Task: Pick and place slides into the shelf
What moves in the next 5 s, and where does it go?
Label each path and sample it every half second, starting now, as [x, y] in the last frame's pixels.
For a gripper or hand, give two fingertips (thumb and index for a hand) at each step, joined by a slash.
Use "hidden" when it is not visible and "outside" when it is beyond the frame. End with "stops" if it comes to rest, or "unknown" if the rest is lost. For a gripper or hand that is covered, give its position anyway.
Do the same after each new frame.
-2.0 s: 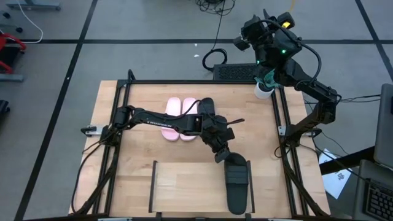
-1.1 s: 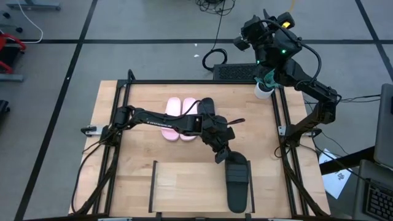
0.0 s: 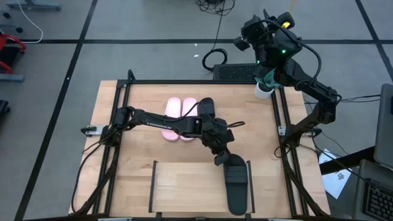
robot's left gripper: [232, 159]/[234, 166] [233, 158]/[234, 166] [231, 152]/[234, 160] [230, 139]/[233, 146] [212, 117]/[217, 122] [208, 102]/[212, 105] [202, 93]/[206, 95] [206, 97]/[212, 98] [206, 100]/[212, 101] [205, 104]/[212, 104] [209, 105]/[214, 105]

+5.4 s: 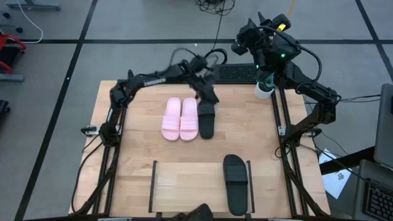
hand on the left: outside [154, 215]/[147, 204] [147, 212]/[141, 198] [139, 207]/[132, 191] [139, 208]/[132, 191] [139, 208]/[131, 191] outside outside outside outside [148, 207]/[146, 194]
robot's left gripper: [216, 101]/[218, 100] [194, 55]/[195, 52] [184, 46]/[185, 43] [178, 41]/[179, 39] [178, 40]/[178, 39] [177, 43]/[178, 42] [187, 53]/[186, 54] [181, 82]/[182, 88] [186, 92]/[186, 95] [209, 85]/[208, 84] [192, 30]/[190, 31]
robot's right gripper: [251, 19]/[259, 13] [242, 29]/[248, 23] [215, 63]/[217, 59] [211, 75]/[212, 75] [213, 68]/[214, 70] [238, 70]/[240, 72] [238, 82]/[240, 81] [235, 100]/[237, 97] [233, 83]/[236, 80] [233, 78]/[235, 75] [233, 78]/[236, 75]

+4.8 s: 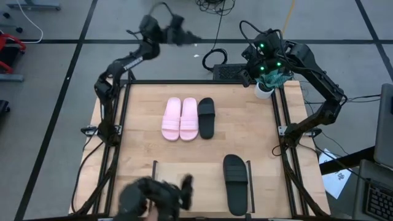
hand on the left: [156, 215]/[156, 204] [136, 196]/[131, 179] [123, 176]/[119, 165] [128, 173]/[123, 163] [138, 181]/[135, 169] [159, 192]/[154, 178] [161, 194]/[156, 179] [158, 192]/[153, 177] [156, 191]/[152, 176] [153, 188]/[149, 173] [149, 186]/[145, 171]
robot's left gripper: [201, 38]/[198, 38] [180, 31]/[179, 32] [163, 14]/[164, 17] [162, 22]/[163, 24] [179, 35]/[178, 35] [196, 39]/[195, 38] [206, 55]/[205, 53] [196, 43]/[195, 41] [194, 40]/[193, 39] [191, 38]/[191, 36] [188, 36]/[187, 35]
robot's right gripper: [233, 78]/[235, 76] [235, 74]/[238, 72] [239, 69]/[241, 67] [235, 61]/[237, 59] [235, 52]/[238, 50] [235, 53]/[238, 51] [238, 64]/[241, 62] [228, 100]/[229, 96] [208, 108]/[209, 106] [205, 100]/[206, 99] [199, 104]/[201, 103]

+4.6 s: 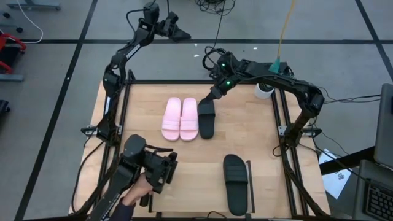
hand on the left: [152, 188]/[148, 173] [149, 185]/[144, 171] [146, 184]/[141, 168] [146, 184]/[141, 168] [147, 184]/[142, 169] [149, 185]/[144, 170] [151, 186]/[145, 170] [153, 187]/[147, 171] [154, 188]/[149, 172] [155, 190]/[151, 173] [156, 191]/[152, 174]
robot's right gripper: [204, 100]/[205, 99] [199, 102]/[201, 102] [198, 93]/[201, 94] [202, 91]/[205, 93] [200, 74]/[201, 77] [198, 99]/[203, 100] [212, 107]/[218, 106] [215, 116]/[221, 114] [212, 116]/[218, 113] stops

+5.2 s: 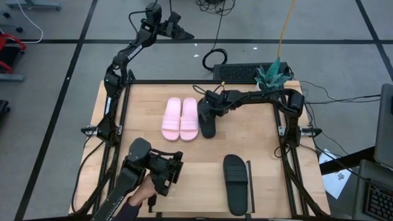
black slide sandal: [207, 117] [206, 114] [206, 113] [205, 113] [204, 112] [204, 110] [204, 104] [208, 106] [211, 124] [206, 141] [205, 136]
hand on the left: [156, 191]/[152, 174] [156, 191]/[152, 174] [156, 191]/[152, 174] [156, 191]/[152, 174] [156, 191]/[152, 174] [156, 191]/[152, 174] [156, 191]/[152, 174] [146, 188]/[142, 172] [136, 194]/[131, 175] [126, 205]/[121, 189] outside
robot's left gripper: [194, 37]/[193, 37] [194, 37]/[193, 37] [194, 38]/[193, 37] [194, 38]/[193, 37] [194, 38]/[193, 37] [194, 38]/[193, 37] [194, 38]/[193, 37] [190, 34]/[189, 33] [180, 19]/[179, 19] [180, 19]/[178, 18] [175, 21]/[172, 21]
robot's right gripper: [210, 115]/[216, 113] [207, 110]/[213, 108] [206, 111]/[212, 109] [204, 110]/[210, 108] [206, 107]/[209, 106] [209, 104]/[209, 104] [210, 98]/[210, 98] [217, 97]/[217, 97] [216, 115]/[216, 115] [213, 137]/[213, 137] [216, 129]/[216, 129]

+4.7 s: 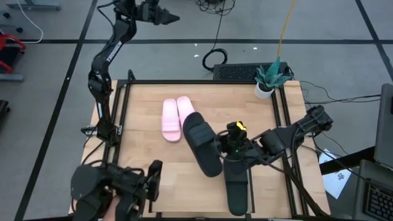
black slide sandal: [202, 144] [207, 131] [211, 117] [210, 99] [205, 88] [200, 76] [196, 69] [193, 67] [192, 65] [190, 66] [188, 67]
robot's left gripper: [179, 19]/[177, 19] [172, 32]/[169, 32] [167, 67]/[165, 70] [169, 82]/[171, 87] [177, 86]/[180, 91] [178, 80]/[182, 85] [177, 74]/[180, 80] [178, 71]/[182, 76] [182, 76]/[187, 81] [181, 75]/[186, 79] [177, 73]/[183, 76]
robot's right gripper: [211, 135]/[211, 135] [219, 123]/[219, 123] [221, 111]/[221, 111] [221, 92]/[221, 92] [213, 76]/[213, 76] [212, 64]/[212, 64] [205, 64]/[205, 64] [205, 61]/[205, 61] [203, 59]/[203, 59] [202, 60]/[202, 60] [198, 64]/[198, 64]

